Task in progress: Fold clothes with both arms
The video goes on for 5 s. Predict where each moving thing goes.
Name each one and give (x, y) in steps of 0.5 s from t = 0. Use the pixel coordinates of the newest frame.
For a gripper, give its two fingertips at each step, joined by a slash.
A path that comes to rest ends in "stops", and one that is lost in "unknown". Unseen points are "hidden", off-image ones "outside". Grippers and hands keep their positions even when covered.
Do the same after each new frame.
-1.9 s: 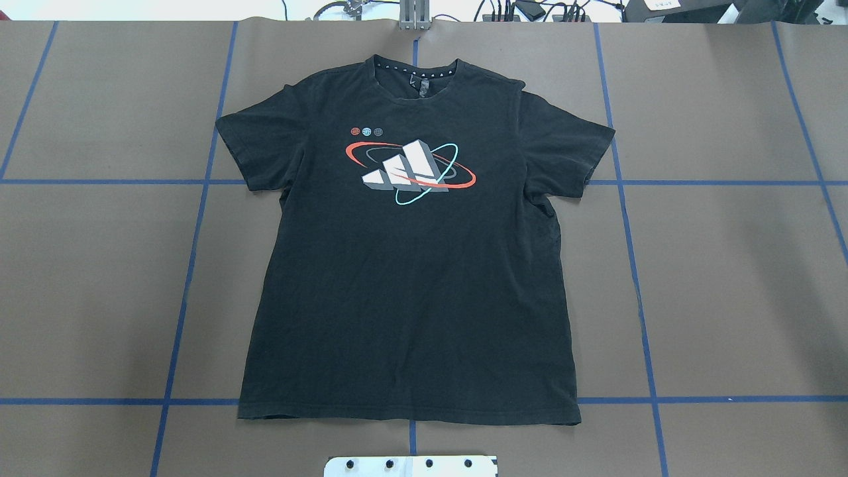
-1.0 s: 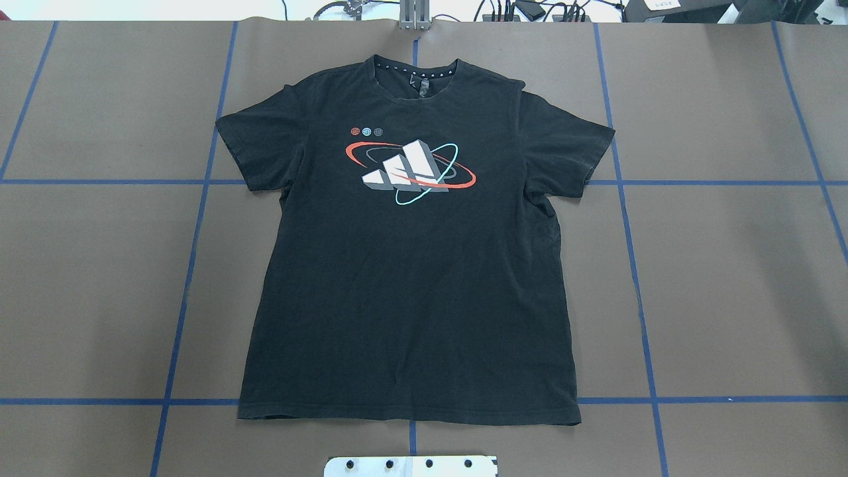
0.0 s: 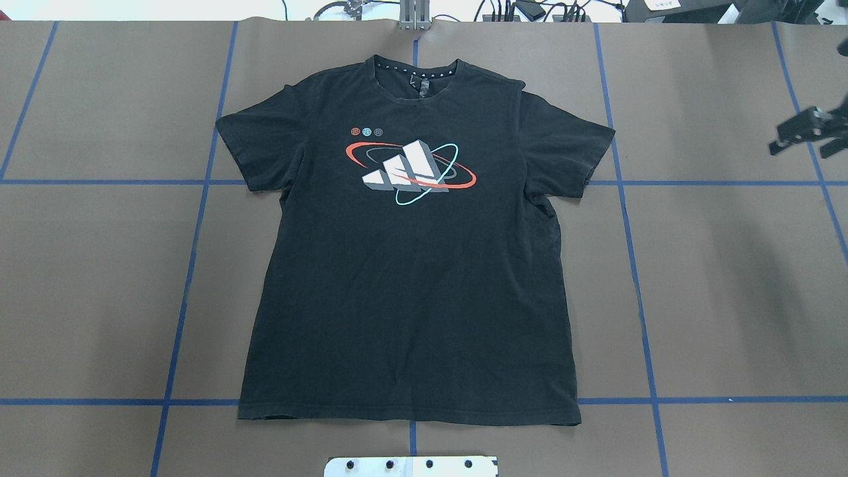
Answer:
robot's left gripper: outside outside outside outside outside outside outside outside outside outside/(25, 153) (136, 102)/(172, 112)
robot's right gripper: (772, 151)/(820, 153) (663, 127)/(703, 130) (608, 127)/(639, 125) (600, 133)/(627, 129) (605, 133)/(618, 131) (604, 123)/(605, 123) (533, 114)/(533, 114) (473, 121)/(473, 121) (455, 119)/(456, 119) (433, 116)/(469, 123) (463, 142)/(508, 153)

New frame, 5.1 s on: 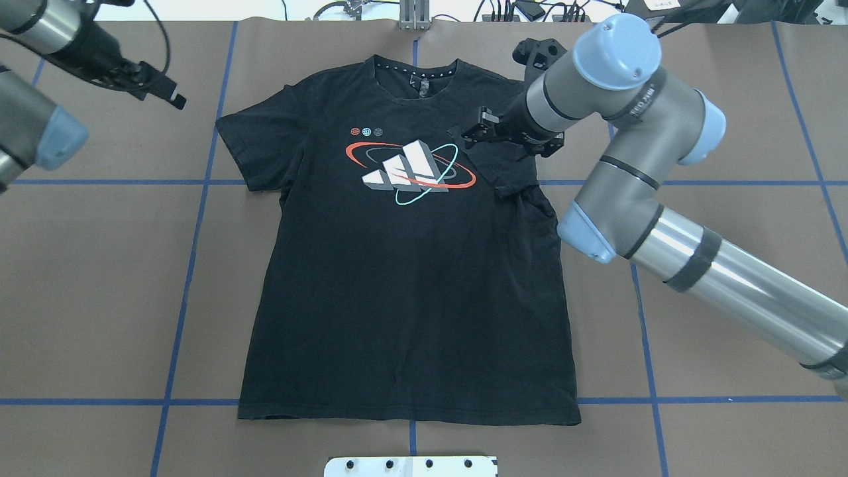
robot's left gripper: (147, 98)/(183, 107) (202, 104)/(234, 112) (211, 112)/(234, 117) (208, 111)/(229, 117) (210, 114)/(228, 119) (213, 116)/(230, 121) (213, 118)/(229, 122) (216, 120)/(226, 122) (237, 109)/(237, 109) (287, 90)/(287, 90) (344, 93)/(344, 93)
robot's right gripper: (469, 146)/(515, 156) (492, 159)/(538, 170) (495, 161)/(542, 172) (496, 162)/(542, 173) (496, 162)/(543, 173) (496, 163)/(542, 173) (497, 164)/(543, 174) (497, 163)/(543, 173) (505, 162)/(551, 173) (541, 169)/(586, 179) (555, 173)/(601, 183)

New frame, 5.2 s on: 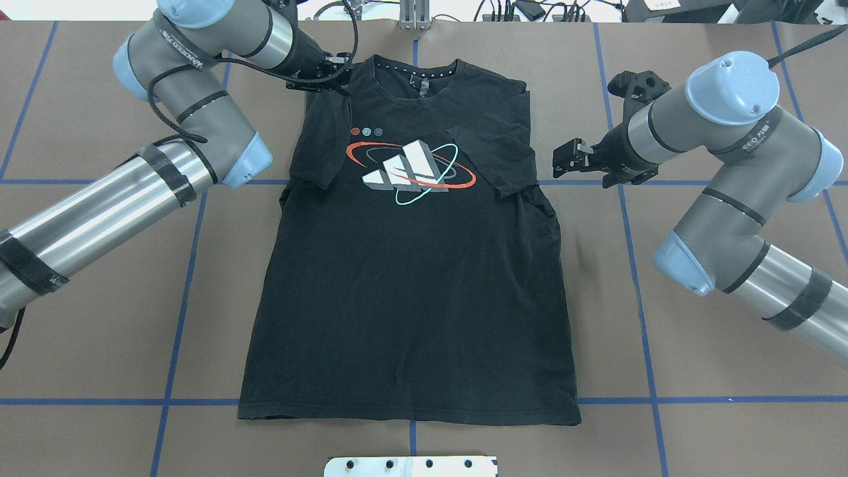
robot's left gripper: (349, 92)/(349, 92) (353, 89)/(363, 86) (324, 106)/(365, 93) (274, 140)/(313, 129) (249, 154)/(287, 143) (246, 151)/(284, 141) (243, 150)/(281, 140) (241, 151)/(279, 141) (238, 150)/(276, 140) (225, 155)/(264, 143) (202, 230)/(243, 213)
robot's right gripper: (556, 174)/(602, 183) (561, 175)/(606, 185) (563, 200)/(608, 219) (562, 265)/(603, 298) (570, 345)/(612, 381) (569, 400)/(612, 434) (564, 411)/(602, 441) (561, 415)/(589, 436) (565, 416)/(583, 430) (573, 420)/(574, 421) (571, 425)/(571, 425)

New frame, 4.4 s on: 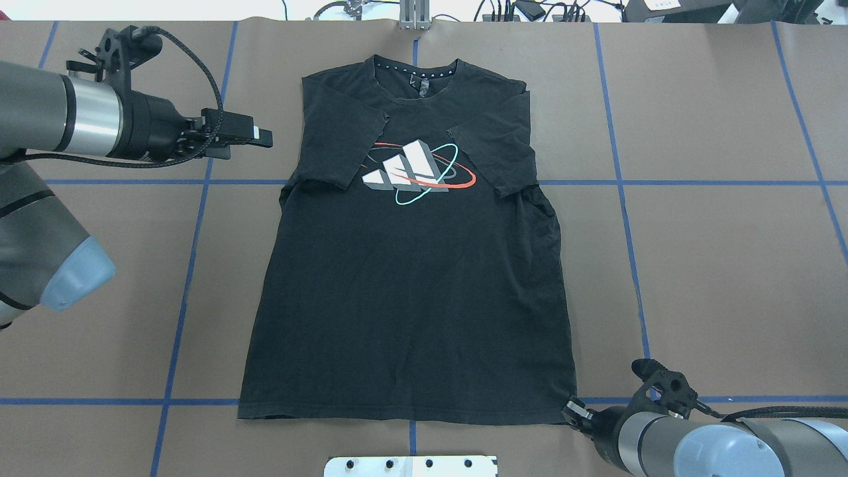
black printed t-shirt: (413, 249) (413, 249) (413, 249) (413, 249) (413, 249) (413, 249) (413, 249) (413, 249) (415, 250) (423, 262) (429, 274)
robot's left gripper: (232, 152)/(270, 141) (200, 209)/(241, 192) (216, 306)/(256, 287) (235, 383)/(271, 362) (224, 413)/(258, 392) (229, 423)/(260, 403) (235, 428)/(263, 411) (254, 418)/(254, 418) (258, 416)/(258, 416) (270, 433)/(270, 433) (279, 448)/(279, 448)
robot's right gripper: (574, 421)/(574, 421) (571, 424)/(571, 424) (570, 421)/(570, 421) (571, 419)/(571, 419) (573, 419)/(573, 419) (576, 419)/(576, 419) (577, 419)/(577, 419) (577, 419)/(577, 420) (580, 419)/(580, 419) (608, 425)/(608, 426) (625, 436)/(626, 436)

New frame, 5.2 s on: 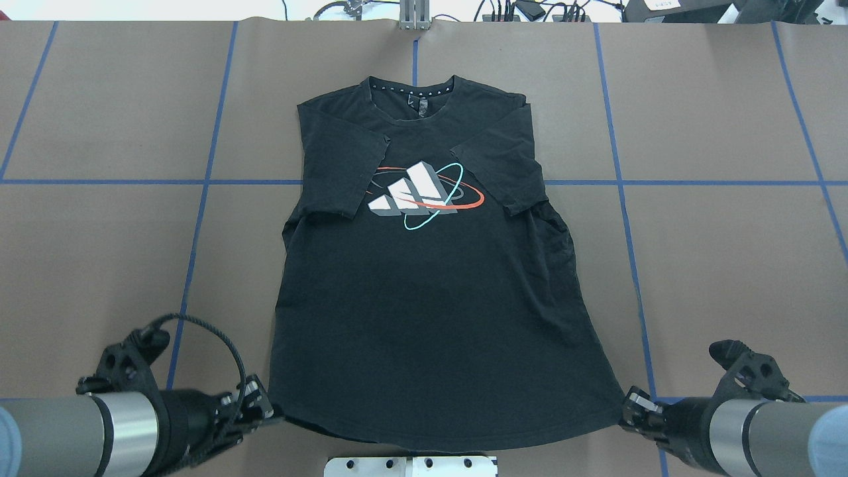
black printed t-shirt: (429, 273) (427, 234) (423, 200) (418, 182) (416, 175) stops
robot's left gripper: (281, 411)/(281, 411) (294, 275)/(294, 275) (269, 163)/(269, 163) (257, 122)/(257, 122) (269, 98)/(269, 98) (270, 98)/(284, 82) (269, 93)/(288, 72) (268, 93)/(287, 72) (268, 92)/(287, 70) (259, 97)/(279, 75) (257, 99)/(276, 78)
robot's right gripper: (624, 420)/(625, 420) (584, 315)/(585, 315) (577, 190)/(577, 190) (574, 128)/(575, 128) (552, 113)/(552, 113) (535, 101)/(549, 112) (522, 116)/(552, 142) (538, 189)/(566, 216) (550, 217)/(574, 242) (541, 229)/(564, 255) (545, 236)/(558, 250)

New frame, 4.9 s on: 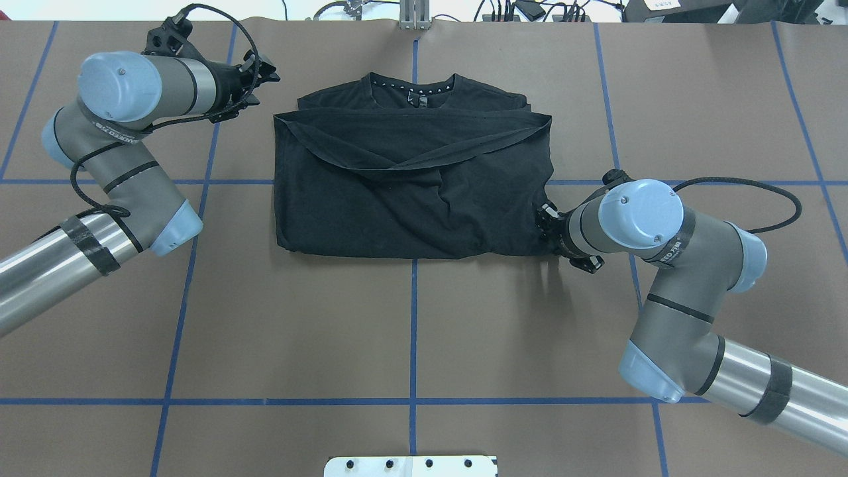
black printed t-shirt: (416, 174) (416, 174) (450, 222) (488, 276) (493, 293) (497, 309) (497, 309) (497, 309) (482, 298) (440, 254) (421, 221)
robot's left gripper: (257, 99)/(276, 78) (252, 102)/(272, 81) (255, 102)/(274, 81) (267, 110)/(286, 88) (282, 141)/(304, 118) (299, 238)/(323, 215) (320, 297)/(344, 277) (324, 302)/(346, 285) (325, 262)/(326, 261) (322, 134)/(323, 133) (352, 78)/(354, 76)
robot's right gripper: (543, 234)/(560, 252) (552, 242)/(553, 243) (587, 277)/(588, 278) (588, 420)/(589, 421) outside (568, 371)/(618, 418) (560, 300)/(608, 345) (561, 292)/(609, 337) (565, 284)/(612, 329) (569, 275)/(615, 321) (552, 257)/(596, 302)

